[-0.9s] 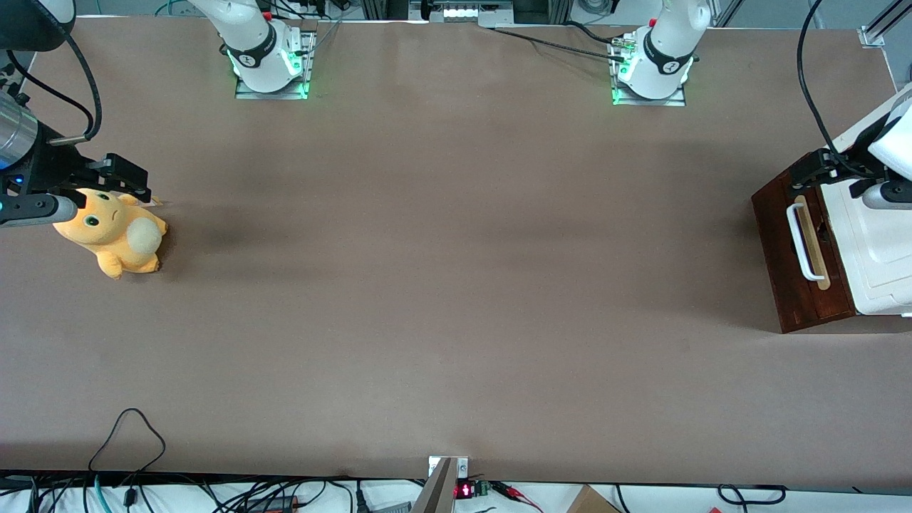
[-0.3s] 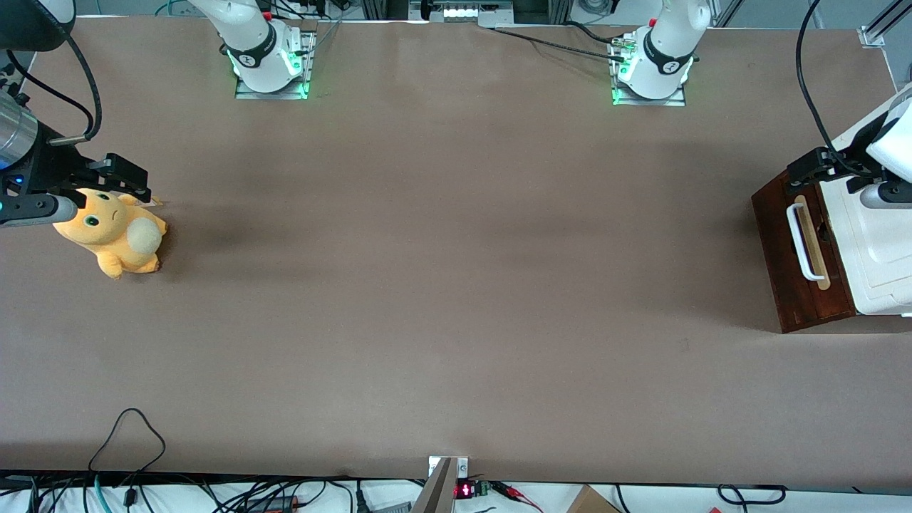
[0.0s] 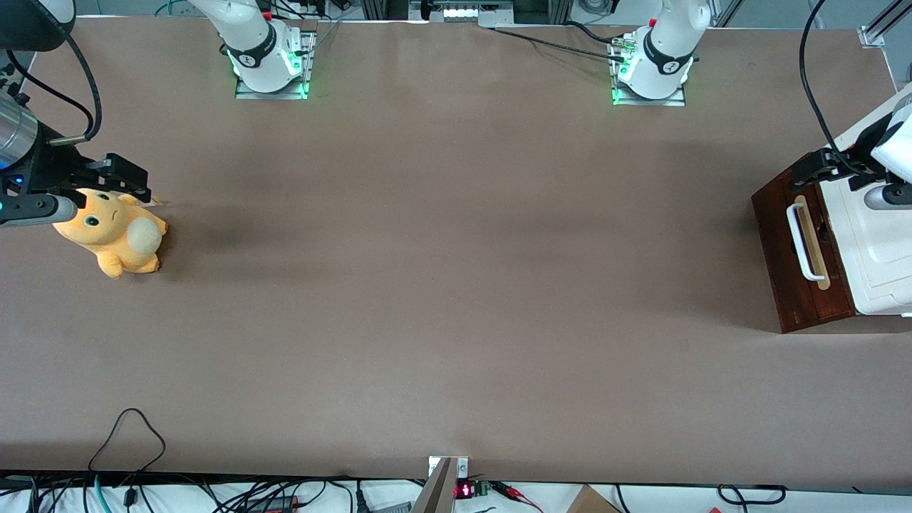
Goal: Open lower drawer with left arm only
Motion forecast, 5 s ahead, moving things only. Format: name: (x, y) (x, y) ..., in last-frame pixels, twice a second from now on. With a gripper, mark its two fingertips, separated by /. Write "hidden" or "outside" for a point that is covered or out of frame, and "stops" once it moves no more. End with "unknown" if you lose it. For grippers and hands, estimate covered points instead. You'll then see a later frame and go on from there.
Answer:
gripper: (791, 187)/(848, 186) (795, 194)/(856, 190) (777, 209)/(838, 198) (758, 211)/(801, 193) (762, 218)/(796, 202) (775, 238)/(808, 224) (782, 240)/(810, 227) (788, 238)/(809, 227) (802, 239)/(819, 231) stops

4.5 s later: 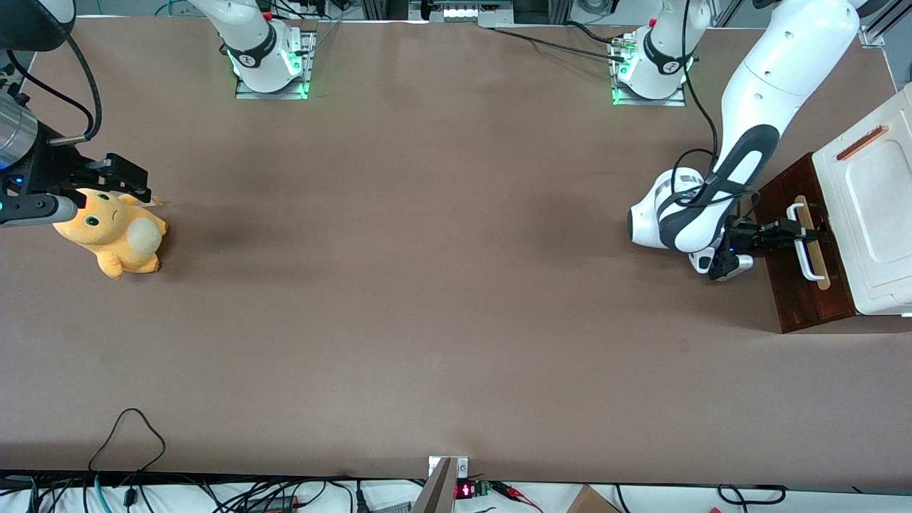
dark wooden lower drawer with white handle: (832, 241) (832, 241) (832, 241) (832, 241) (832, 241) (832, 241) (832, 241) (828, 241) (815, 242) (803, 243) (792, 244)
gripper: (805, 242)/(818, 235) (805, 242)/(818, 236) (806, 242)/(817, 236) (804, 242)/(814, 237) (804, 242)/(814, 237) (806, 242)/(815, 237) (810, 240)/(815, 237) (803, 242)/(808, 239) (766, 246)/(770, 243) (744, 253)/(757, 245) (722, 249)/(758, 235)

